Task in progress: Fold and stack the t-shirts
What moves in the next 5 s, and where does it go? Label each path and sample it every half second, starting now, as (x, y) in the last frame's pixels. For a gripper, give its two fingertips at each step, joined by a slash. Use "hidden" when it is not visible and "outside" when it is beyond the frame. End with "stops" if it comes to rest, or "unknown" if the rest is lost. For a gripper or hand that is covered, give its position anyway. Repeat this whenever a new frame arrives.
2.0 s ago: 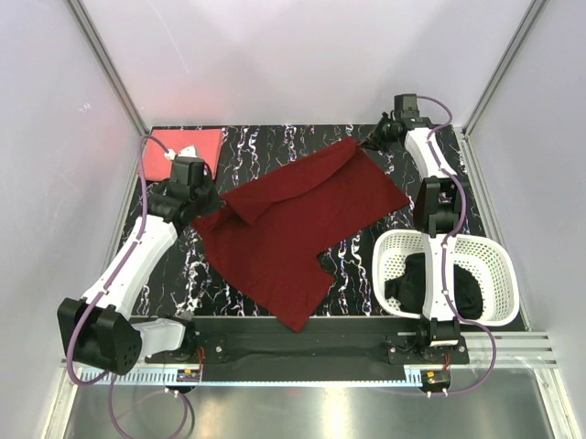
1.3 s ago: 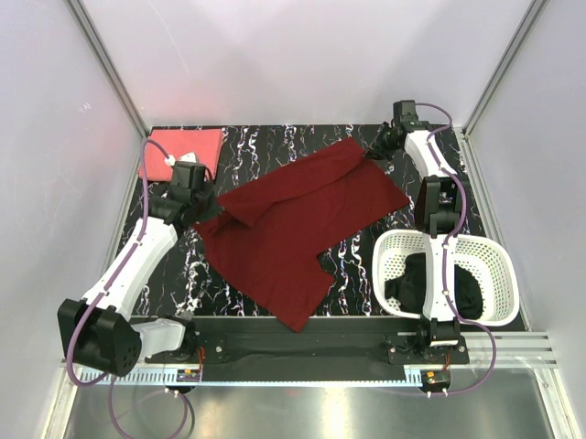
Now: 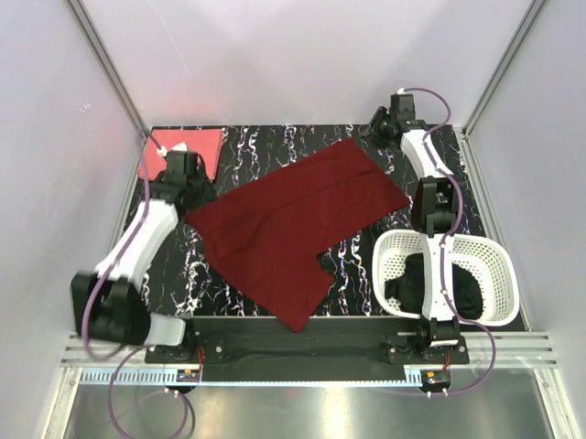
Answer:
dark red t-shirt: (295, 222) (295, 222) (295, 222) (283, 223) stops
left gripper: (217, 197)/(201, 208) (220, 198)/(201, 210) (215, 201)/(200, 216) (204, 196)/(190, 214) (215, 202)/(186, 221) (239, 218)/(205, 220) (245, 210)/(213, 210) (220, 210)/(188, 224) (221, 206)/(189, 223) (250, 221)/(213, 222) (243, 218)/(212, 215)
right gripper: (361, 134)/(373, 145) (346, 133)/(357, 145) (348, 138)/(356, 150) (347, 138)/(357, 149) (335, 125)/(348, 139) (295, 190)/(304, 196) (318, 174)/(328, 181) (339, 161)/(350, 171) (338, 177)/(348, 188) (297, 198)/(306, 207) (275, 197)/(281, 202)

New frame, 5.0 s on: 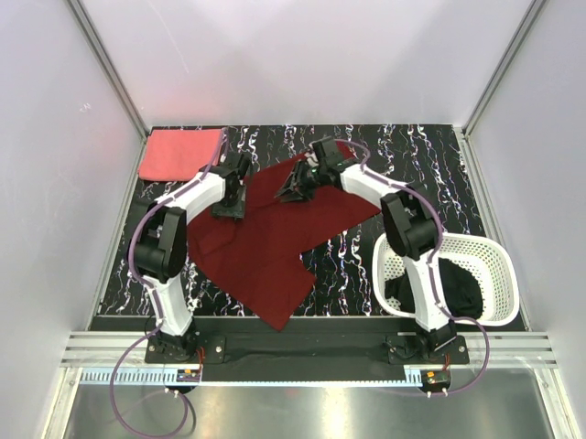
left gripper: (243, 218)/(212, 215) (231, 209)/(199, 208) (222, 199)/(192, 201) (217, 198)/(188, 202) (213, 200)/(183, 204) (216, 213)/(189, 220) (223, 231)/(199, 242) (229, 247)/(208, 262) (228, 244)/(210, 261) (232, 235)/(215, 252) (230, 227)/(216, 245)
right gripper: (275, 197)/(281, 202) (246, 204)/(251, 208) (236, 220)/(243, 225) (234, 225)/(240, 229) (235, 227)/(240, 230) (245, 227)/(248, 229) (256, 226)/(260, 228) (267, 225)/(270, 227) (266, 223)/(268, 225) (265, 221)/(268, 223) (261, 212)/(264, 215)

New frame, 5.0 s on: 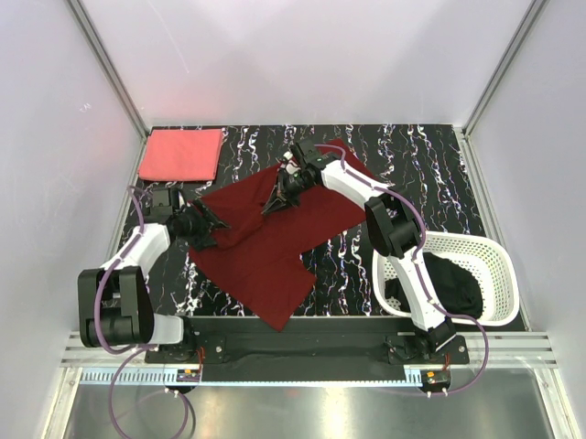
left gripper: (230, 227)/(215, 245) (230, 231)/(223, 239) (226, 233)/(222, 238) (219, 220)/(209, 232) (219, 211)/(204, 228) (223, 213)/(210, 229) (224, 215)/(213, 229) (220, 212)/(209, 226) (215, 205)/(200, 218) stops
right gripper: (261, 212)/(264, 215) (262, 212)/(264, 214) (265, 216)/(268, 219) (270, 210)/(277, 216) (266, 204)/(279, 212) (257, 205)/(273, 211) (250, 215)/(270, 220) (235, 205)/(254, 213) (225, 182)/(238, 196) (242, 202)/(260, 212) (244, 217)/(264, 224)

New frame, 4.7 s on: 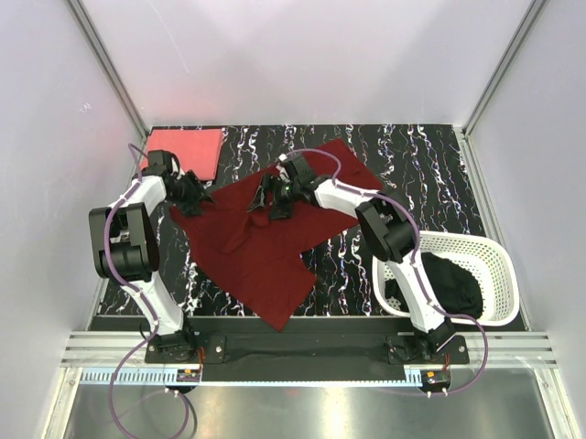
left gripper: (213, 201)/(200, 215) (215, 207)/(201, 221) (213, 208)/(198, 223) (208, 206)/(191, 221) (203, 203)/(183, 219) (202, 211)/(186, 229) (201, 212)/(191, 230) (199, 209)/(192, 228) (198, 212)/(192, 228) (199, 215)/(193, 227) (199, 219)/(195, 223)
right gripper: (248, 210)/(269, 219) (242, 222)/(260, 227) (236, 222)/(253, 227) (232, 208)/(247, 216) (229, 194)/(241, 205) (244, 207)/(254, 214) (251, 216)/(260, 221) (251, 220)/(258, 225) (250, 225)/(258, 229) stops

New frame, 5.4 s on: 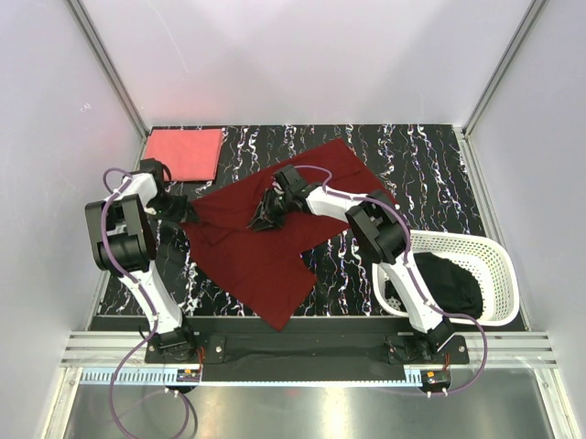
left gripper: (199, 219)/(196, 222) (204, 227)/(200, 229) (216, 236)/(212, 239) (222, 245)/(218, 248) (222, 247)/(219, 249) (225, 235)/(214, 247) (219, 219)/(201, 238) (185, 200)/(171, 215) (177, 200)/(168, 214) (179, 202)/(172, 213) (180, 204)/(175, 211)
right gripper: (247, 227)/(255, 230) (252, 228)/(256, 230) (268, 215)/(271, 217) (273, 221)/(276, 222) (273, 224)/(276, 225) (274, 223)/(279, 225) (277, 220)/(287, 223) (286, 215)/(301, 219) (290, 220)/(305, 223) stops

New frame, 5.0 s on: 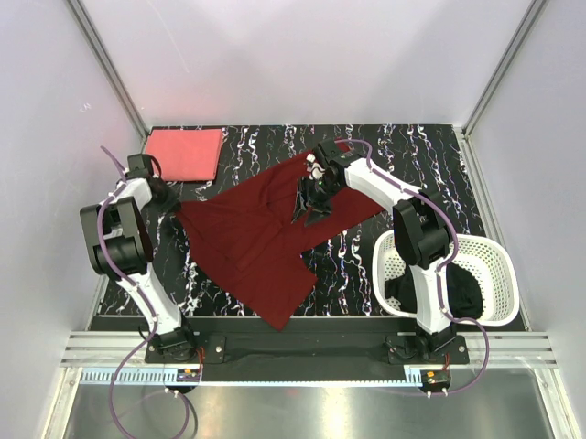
left gripper: (180, 204)/(175, 211) (173, 206)/(168, 212) (191, 190)/(175, 208) (202, 207)/(187, 223) (203, 212)/(190, 228) (200, 211)/(189, 228) (200, 211)/(186, 229) (236, 239)/(217, 259) (300, 290)/(277, 313) (324, 304)/(297, 323) (311, 304)/(291, 316)
right gripper: (292, 222)/(305, 226) (308, 184)/(319, 189) (332, 161)/(341, 167) (350, 162)/(360, 170) (350, 163)/(357, 169) (353, 159)/(356, 163) (360, 153)/(367, 164) (371, 162)/(384, 178) (384, 181)/(400, 194) stops

